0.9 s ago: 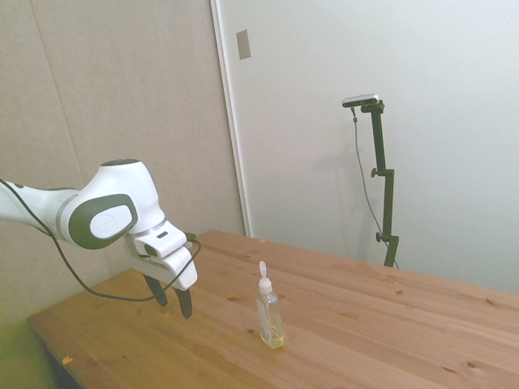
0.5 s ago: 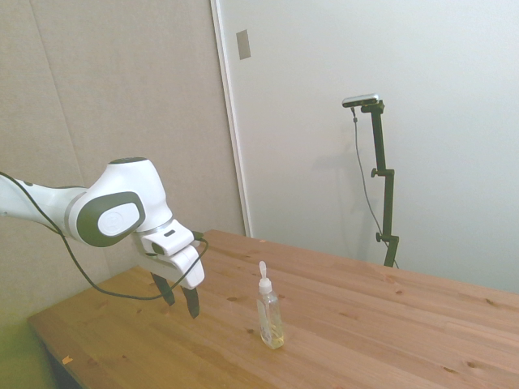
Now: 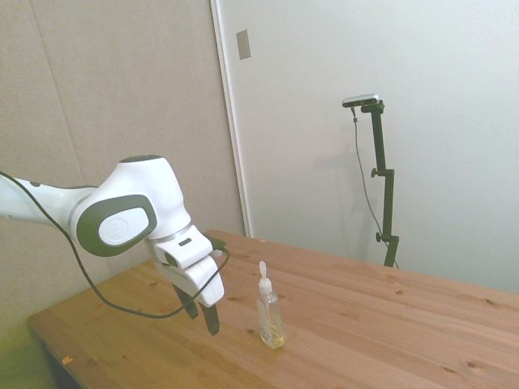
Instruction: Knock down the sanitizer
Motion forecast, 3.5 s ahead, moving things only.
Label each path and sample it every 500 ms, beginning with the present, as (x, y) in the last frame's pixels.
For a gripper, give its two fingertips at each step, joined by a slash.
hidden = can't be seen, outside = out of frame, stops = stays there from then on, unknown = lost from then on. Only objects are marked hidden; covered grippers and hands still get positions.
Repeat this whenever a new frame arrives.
clear sanitizer pump bottle: (270, 312) (270, 312) (270, 312) (271, 311) (299, 313) (305, 314) stops
gripper: (216, 327)/(196, 311) (237, 308)/(225, 300) (248, 299)/(244, 296) (255, 298)/(254, 298) (285, 293)/(285, 293) (306, 284)/(306, 284) (298, 288)/(298, 288) (270, 295)/(267, 292)

